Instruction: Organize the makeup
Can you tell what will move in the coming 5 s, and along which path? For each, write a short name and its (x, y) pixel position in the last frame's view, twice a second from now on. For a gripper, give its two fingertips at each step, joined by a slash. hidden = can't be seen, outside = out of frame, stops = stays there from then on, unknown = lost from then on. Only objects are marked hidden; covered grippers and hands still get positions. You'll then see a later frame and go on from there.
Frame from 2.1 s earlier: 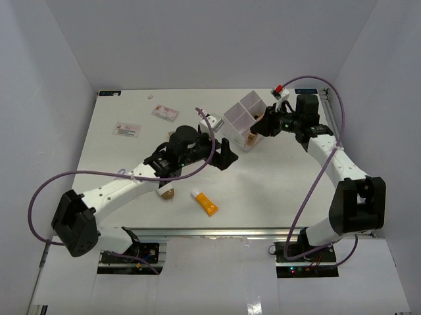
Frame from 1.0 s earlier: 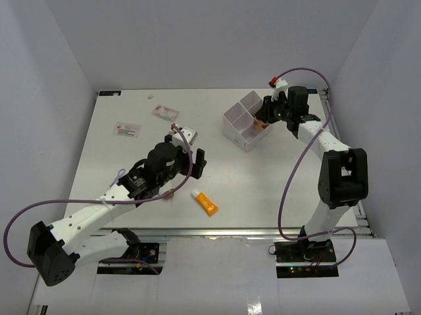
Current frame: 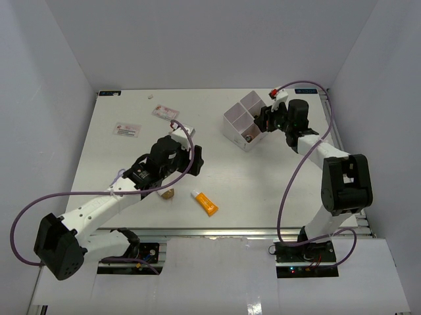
foundation bottle with black cap: hidden hidden (174, 140) (173, 140) (174, 141) (202, 135) (252, 119) (256, 126) (257, 128) stops
robot's left gripper: (184, 154)/(203, 161) (175, 151)/(188, 149) (169, 145)/(184, 141) (167, 143)/(181, 141) (170, 143)/(177, 142) (205, 137)/(212, 139) (243, 122)/(249, 126) (247, 130)/(254, 134) stops
robot's right gripper: (255, 121)/(263, 117) (250, 147)/(256, 128) (260, 159)/(266, 140) (263, 158)/(269, 139) (265, 156)/(271, 138) (270, 154)/(278, 135) (282, 149)/(292, 133) (285, 149)/(295, 133) stops

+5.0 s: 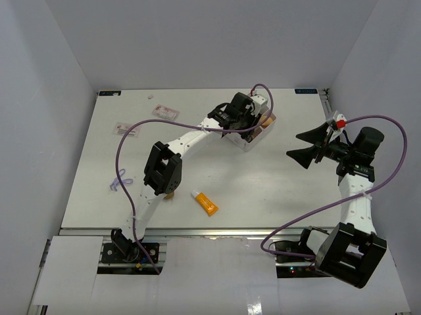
robot's left gripper: (247, 129)/(253, 133) (247, 129)/(253, 133) (247, 129)/(253, 133) (247, 128)/(254, 133) (244, 126)/(257, 135) (243, 102)/(262, 113) (173, 139)/(194, 143) (144, 152)/(165, 151) (130, 151)/(151, 147) (125, 151)/(145, 146) (125, 151)/(146, 146)
robot's right gripper: (287, 151)/(296, 135) (288, 151)/(297, 136) (288, 151)/(297, 136) (288, 151)/(297, 136) (289, 151)/(297, 136) (287, 154)/(295, 139) (245, 180)/(247, 160) (209, 193)/(215, 177) (194, 197)/(205, 182) (188, 206)/(200, 189) (191, 204)/(200, 191)

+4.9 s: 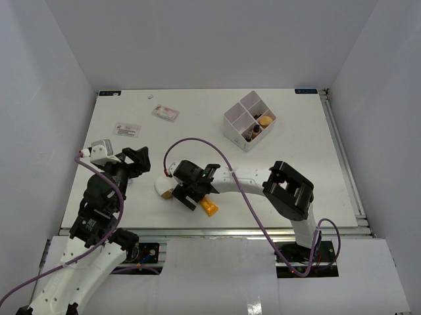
orange tube with white cap: (205, 202) (208, 200) (226, 167) (241, 132) (248, 112) (242, 117) (242, 118) (244, 123) stops
robot's left gripper: (125, 151)/(146, 146) (125, 151)/(145, 146) (125, 151)/(146, 146) (126, 151)/(147, 147) (128, 151)/(148, 147) (129, 151)/(150, 147) (130, 151)/(151, 147) (132, 152)/(152, 148) (139, 153)/(159, 150) (160, 169)/(178, 164) (154, 192)/(173, 182)
robot's right gripper: (190, 205)/(201, 189) (196, 196)/(201, 190) (210, 170)/(215, 164) (234, 110)/(241, 105) (238, 98)/(246, 94) (236, 104)/(244, 100) (236, 104)/(243, 100) (241, 110)/(248, 105) (240, 111)/(258, 100) (243, 141)/(251, 126) (256, 156)/(263, 145)

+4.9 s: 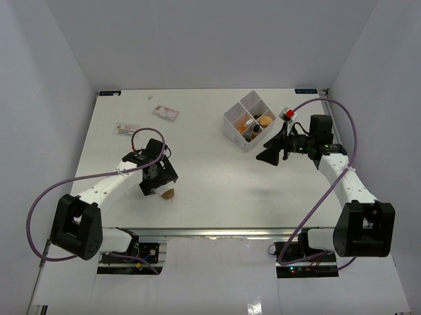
white bottle with gold cap: (164, 188) (165, 188) (168, 186) (176, 181) (210, 146) hidden hidden hidden hidden hidden hidden
robot's left gripper: (155, 192)/(173, 181) (155, 194)/(172, 184) (159, 190)/(173, 182) (168, 187)/(182, 181) (196, 152)/(208, 149) (228, 108)/(240, 114) (240, 106)/(255, 109) (233, 96)/(249, 96) (234, 102)/(250, 102) (236, 109)/(252, 109) (237, 110)/(252, 109)
robot's right gripper: (256, 156)/(263, 145) (257, 157)/(264, 146) (258, 157)/(264, 146) (262, 155)/(269, 144) (264, 154)/(272, 143) (267, 153)/(276, 143) (268, 153)/(277, 142) stops

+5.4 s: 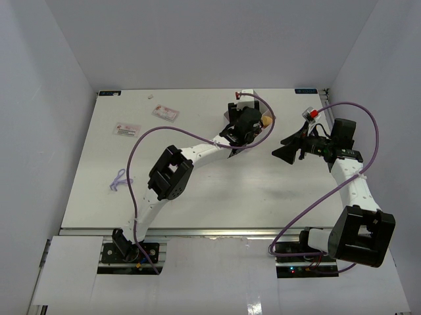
robot's left gripper: (236, 110)/(252, 109) (235, 112)/(250, 110) (234, 113)/(250, 112) (234, 118)/(252, 118) (238, 114)/(258, 115) (210, 122)/(231, 121) (131, 172)/(147, 158) (132, 188)/(137, 176) (130, 194)/(134, 181) (127, 190)/(129, 179) (127, 184)/(127, 182)

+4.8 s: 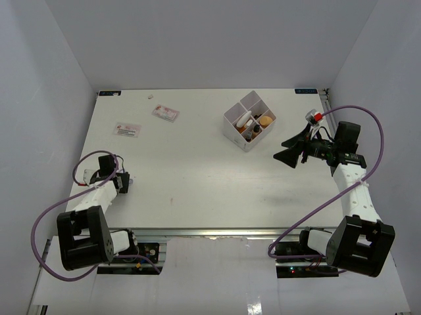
purple eyelash curler: (120, 180) (123, 180) (151, 150) (201, 119) (233, 106) hidden hidden hidden hidden hidden hidden
robot's left gripper: (126, 186)/(127, 180) (130, 181)/(130, 181) (161, 156)/(161, 156) (208, 114)/(208, 114) (229, 110)/(229, 110) (230, 108)/(230, 108) (228, 104)/(228, 104) (229, 108)/(229, 108) (227, 110)/(227, 110) (226, 109)/(228, 111) (224, 109)/(231, 113)

